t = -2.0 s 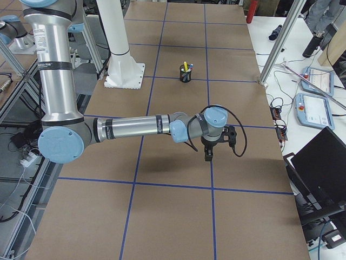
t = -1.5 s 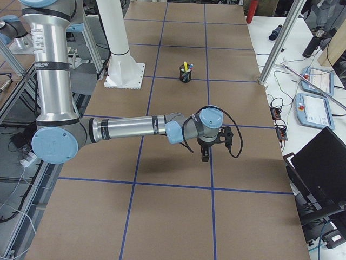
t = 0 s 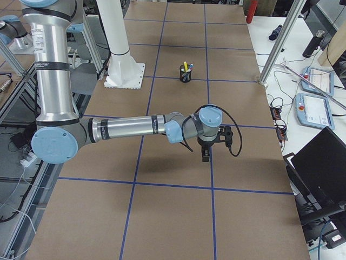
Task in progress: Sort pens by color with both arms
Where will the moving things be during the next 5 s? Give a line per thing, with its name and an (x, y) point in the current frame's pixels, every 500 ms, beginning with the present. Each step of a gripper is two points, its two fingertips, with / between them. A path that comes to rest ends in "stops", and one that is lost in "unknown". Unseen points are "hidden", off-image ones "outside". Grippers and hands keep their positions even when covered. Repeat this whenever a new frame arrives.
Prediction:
blue marker: (189, 71) hidden hidden hidden hidden (189, 71) (189, 71) (189, 71) (189, 71) (190, 67) (192, 64)
robot's right gripper: (203, 141)/(204, 158) (202, 130)/(204, 146) (198, 99)/(199, 113) (195, 72)/(194, 83) (193, 58)/(192, 67) (196, 55)/(194, 61) (192, 61)/(191, 65) (191, 63)/(191, 66) stops

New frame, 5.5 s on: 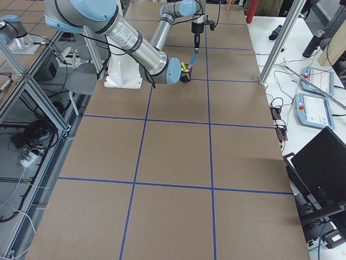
blue marker: (193, 60) (207, 63) (221, 66) (230, 72) (233, 80) (232, 83) (227, 88) (222, 93) hidden hidden hidden
robot's left gripper: outside/(194, 3) outside/(195, 3) outside/(197, 3) outside/(198, 3) outside/(199, 3) outside/(200, 2) outside/(200, 2) (202, 2)/(203, 5) (202, 15)/(206, 19) (195, 34)/(200, 38) (196, 47)/(203, 53)
robot's right gripper: (196, 52)/(196, 54) (208, 43)/(208, 44) (224, 57)/(224, 58) (231, 65)/(231, 67) (230, 74)/(230, 76) (227, 79)/(227, 81) (223, 82)/(224, 84) (221, 78)/(222, 86) (216, 78)/(218, 90) (221, 90)/(223, 102) (223, 104)/(225, 118)

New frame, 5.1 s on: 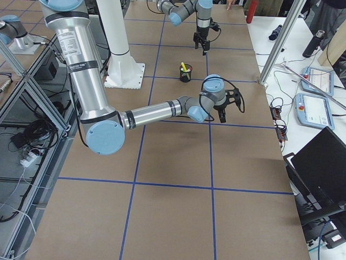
robot's left gripper: (197, 48)/(204, 55) (195, 60)/(200, 69) (189, 62)/(193, 71) (187, 63)/(191, 71) (188, 64)/(190, 71) (188, 66)/(190, 70) (188, 68)/(188, 68) (188, 66)/(189, 68) (189, 62)/(192, 70) stops
robot's right gripper: (222, 106)/(224, 120) (214, 115)/(217, 131) (212, 117)/(215, 133) stops

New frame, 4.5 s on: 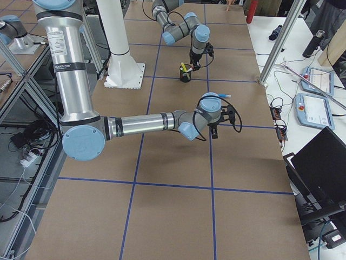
red and white marker: (187, 73) (187, 73) (187, 73) (188, 72) (194, 58) (209, 61) (224, 66) (232, 71) (231, 76) (227, 80) (223, 84)
robot's left gripper: (191, 63)/(194, 70) (191, 65)/(193, 71) (191, 67)/(191, 69) (192, 65)/(193, 67) (199, 50)/(200, 52) (214, 48)/(215, 49) (231, 56)/(232, 57) (231, 64)/(232, 65) (229, 68)/(230, 69) (225, 70)/(227, 73) (222, 69)/(225, 75)

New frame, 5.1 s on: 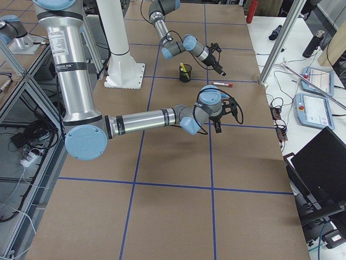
robot's left gripper: (222, 68)/(225, 75) (224, 55)/(225, 61) (219, 36)/(219, 42) (214, 24)/(213, 29) stops
robot's right gripper: (215, 114)/(218, 129) (218, 101)/(219, 115) (208, 78)/(208, 91) (193, 65)/(193, 78) (185, 62)/(185, 74) (182, 64)/(182, 73) (180, 66)/(181, 72) (182, 67)/(182, 71) stops

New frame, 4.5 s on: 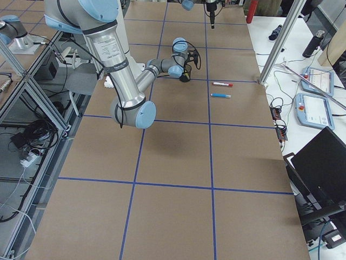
green marker: (185, 74) (185, 74) (185, 74) (185, 74) (185, 74) (185, 74) (185, 74) (185, 72) (185, 68) (189, 65) (195, 62)
robot's right gripper: (183, 66)/(184, 70) (183, 67)/(184, 69) (183, 67)/(183, 67) (184, 66)/(184, 69) (184, 65)/(184, 72) (183, 65)/(183, 72) (183, 66)/(183, 71) (182, 67)/(182, 69) (183, 63)/(183, 65) (187, 59)/(187, 61) (195, 56)/(195, 58)

